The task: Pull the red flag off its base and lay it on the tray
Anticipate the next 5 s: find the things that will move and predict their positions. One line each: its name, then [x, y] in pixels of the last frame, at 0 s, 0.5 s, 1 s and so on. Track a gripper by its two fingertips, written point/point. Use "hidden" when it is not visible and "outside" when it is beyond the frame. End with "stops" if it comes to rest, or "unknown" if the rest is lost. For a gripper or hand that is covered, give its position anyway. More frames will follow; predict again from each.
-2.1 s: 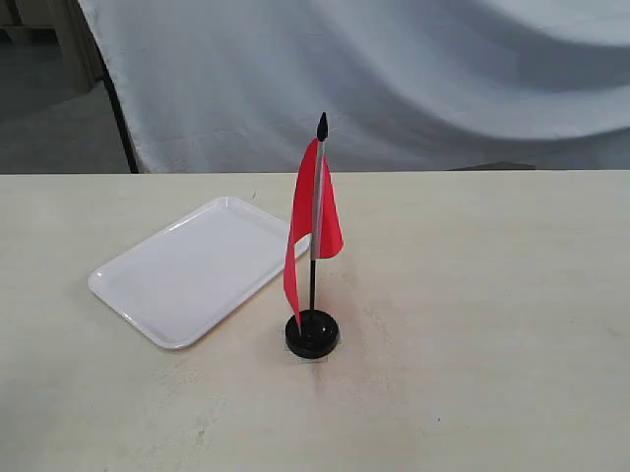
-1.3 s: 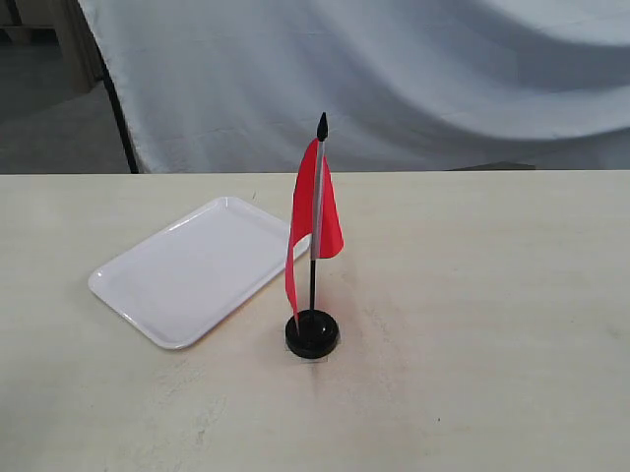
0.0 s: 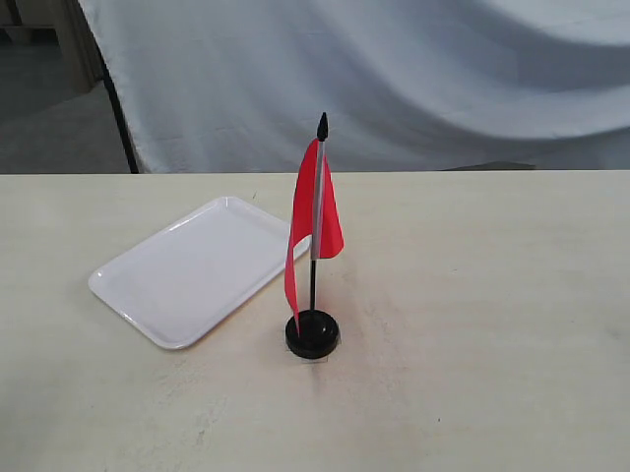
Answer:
red flag on a pole: [313, 216] [313, 216] [313, 216] [313, 216] [313, 216] [313, 216] [308, 179] [231, 201] [172, 248] [166, 271] [165, 280]
robot's right gripper: outside [556, 156]/[556, 156] [359, 266]/[359, 266] [318, 305]/[365, 262] [306, 273]/[352, 230] [290, 259]/[294, 254] [292, 251]/[294, 249] [258, 160]/[259, 156] [250, 173]/[250, 170] [248, 210]/[251, 182] [251, 177]/[256, 141]

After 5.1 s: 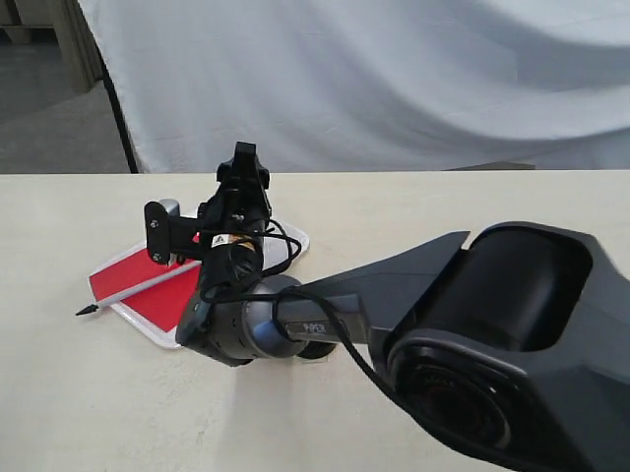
robot's right gripper: [259, 172]/[265, 136] [290, 171]/[290, 171] [236, 186]/[236, 186] [155, 268]/[155, 268] [250, 263]/[250, 262] [521, 204]/[521, 204] outside outside outside outside outside

